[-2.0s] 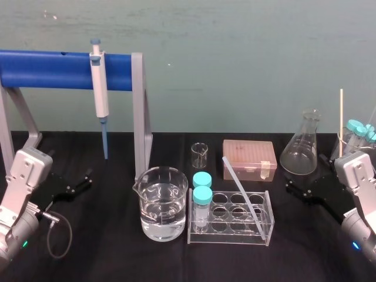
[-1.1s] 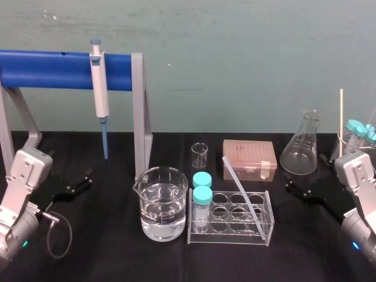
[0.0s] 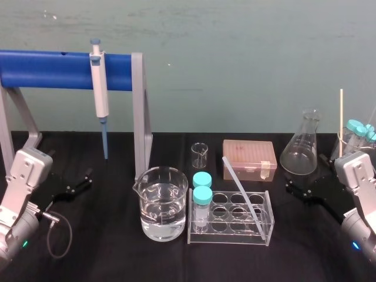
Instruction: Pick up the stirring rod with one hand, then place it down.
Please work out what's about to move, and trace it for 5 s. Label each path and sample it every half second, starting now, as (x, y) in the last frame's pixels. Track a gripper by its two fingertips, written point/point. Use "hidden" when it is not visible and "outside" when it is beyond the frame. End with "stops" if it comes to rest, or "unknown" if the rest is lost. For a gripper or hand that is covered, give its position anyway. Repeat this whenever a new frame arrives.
translucent white stirring rod: (245, 198) (245, 198) (245, 198) (245, 198) (245, 198) (246, 197) (248, 196) (248, 195) (250, 182) (260, 159) (271, 126)
robot's right gripper: (285, 176)/(317, 160) (283, 166)/(314, 154) (255, 184)/(280, 167) (229, 197)/(251, 174) (217, 190)/(239, 167) (219, 188)/(238, 168) (224, 183)/(233, 173) (230, 180)/(232, 178) (232, 164)/(234, 162) (246, 146)/(248, 144) (260, 101)/(263, 99)

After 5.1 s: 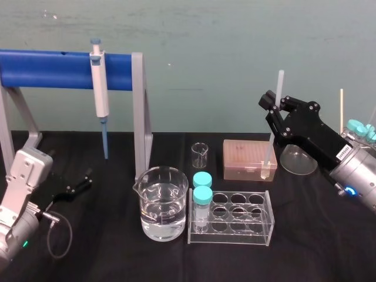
translucent white stirring rod: (274, 119) (274, 122) (274, 124) (274, 125) (274, 126) (274, 127) (274, 128) (270, 141) (264, 157) (263, 170) (260, 173)
robot's right gripper: (261, 99)/(264, 97) (262, 102)/(264, 100) (261, 105)/(264, 103) (261, 106)/(263, 104) (261, 107)/(264, 105) (261, 108)/(263, 106) (261, 109)/(263, 107) (260, 110)/(263, 108) (251, 134)/(253, 132) (247, 155)/(249, 153) (245, 154)/(247, 152)

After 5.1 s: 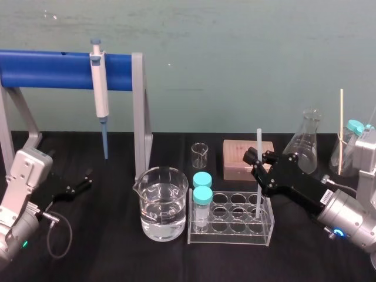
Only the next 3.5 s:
translucent white stirring rod: (259, 173) (257, 183) (254, 190) (253, 194) (251, 195) (247, 198) stops
robot's right gripper: (244, 157)/(246, 155) (243, 166)/(245, 165) (240, 174)/(242, 172) (238, 178)/(240, 176) (235, 179)/(241, 173) (229, 183)/(244, 167) (245, 166)/(270, 147) (287, 169)/(319, 165)

